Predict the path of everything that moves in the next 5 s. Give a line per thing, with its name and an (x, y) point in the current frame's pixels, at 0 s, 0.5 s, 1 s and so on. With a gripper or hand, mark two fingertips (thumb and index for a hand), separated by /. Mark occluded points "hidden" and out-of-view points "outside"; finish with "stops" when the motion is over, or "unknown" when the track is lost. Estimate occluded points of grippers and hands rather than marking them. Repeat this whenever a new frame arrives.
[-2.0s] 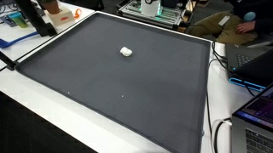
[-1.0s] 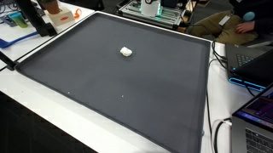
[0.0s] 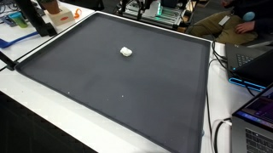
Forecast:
gripper: (123, 12)/(138, 19) (124, 17)/(139, 24) (114, 22)/(131, 25) (110, 22)/(127, 26) (110, 23)/(127, 27) (120, 29)/(136, 33) (120, 29)/(136, 33) (119, 29)/(135, 33) (121, 33)/(137, 37) (123, 36)/(140, 40) (120, 34)/(137, 39)

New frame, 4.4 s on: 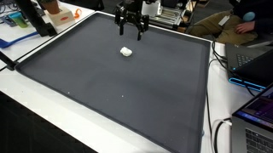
white VR controller: hidden hidden hidden hidden hidden (216, 2) (227, 2) (218, 5) (215, 10) (212, 13) (211, 17)
hand on the left: outside outside outside outside outside (218, 1)/(212, 3) (227, 1)/(221, 3) (220, 3)/(214, 6) (217, 7)/(211, 11) (214, 11)/(208, 15) (214, 14)/(208, 18)
gripper: (122, 35)/(139, 40) (122, 35)/(138, 40) (118, 30)/(135, 36) (116, 30)/(132, 37) (109, 30)/(125, 38) (108, 35)/(122, 43) (107, 37)/(121, 46) (103, 34)/(117, 43) (105, 39)/(119, 48) (104, 43)/(119, 52) (105, 46)/(120, 55)

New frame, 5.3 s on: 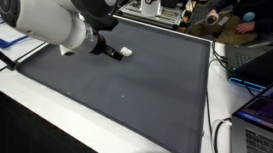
white VR controller: (212, 19) (213, 20) (213, 21) (216, 18) (221, 10) hidden hidden hidden hidden hidden hidden
hand on the left: (215, 16)/(208, 20) (215, 17)/(209, 22) (216, 18)/(209, 23) (218, 15)/(211, 20) (222, 8)/(215, 12) outside outside outside outside outside outside
hand on the right: (238, 25)/(235, 30) (238, 25)/(235, 30) (238, 25)/(235, 30) (238, 25)/(235, 30) (238, 25)/(235, 30) (238, 25)/(235, 30) (237, 25)/(235, 29) (241, 16)/(240, 19) (249, 0)/(248, 3) outside outside
gripper: (106, 48)/(120, 57) (108, 50)/(122, 58) (109, 50)/(123, 59) (110, 50)/(124, 58) (108, 53)/(122, 61) (87, 50)/(104, 59) (77, 13)/(96, 23) (77, 5)/(96, 14) outside outside outside

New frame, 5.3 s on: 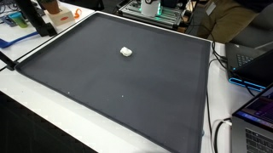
teal scoop with black grip: hidden hidden hidden (148, 6) (142, 4) (138, 2) (135, 3) (134, 3) (134, 3) (133, 4) (133, 7)
hand on the left: outside outside outside (144, 4)/(146, 10) (143, 2)/(141, 6) (142, 1)/(138, 4) (138, 1)/(136, 4) (136, 2)/(134, 5) outside outside outside

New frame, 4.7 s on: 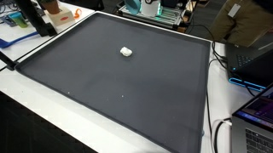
teal scoop with black grip: (133, 4) (133, 8) (133, 12) (133, 17) (130, 28) (128, 28) (126, 29) (126, 34) stops
gripper: outside outside outside outside (125, 16)/(134, 19) (124, 16)/(134, 18) (121, 17)/(131, 20) (120, 23)/(129, 26) (119, 30)/(128, 32) (120, 22)/(129, 24) (119, 18)/(130, 20)

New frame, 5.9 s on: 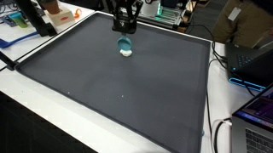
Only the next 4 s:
teal scoop with black grip: (125, 36) (124, 36) (124, 37) (124, 36) (124, 31) (144, 13) (154, 4) hidden hidden
hand on the right: outside outside outside outside outside (251, 34)/(253, 39) (216, 17)/(216, 22) (186, 9)/(185, 15) (177, 11)/(177, 17)
gripper: (119, 26)/(128, 28) (119, 25)/(128, 28) (118, 27)/(127, 30) (118, 28)/(127, 30) (117, 18)/(127, 21) outside outside outside outside

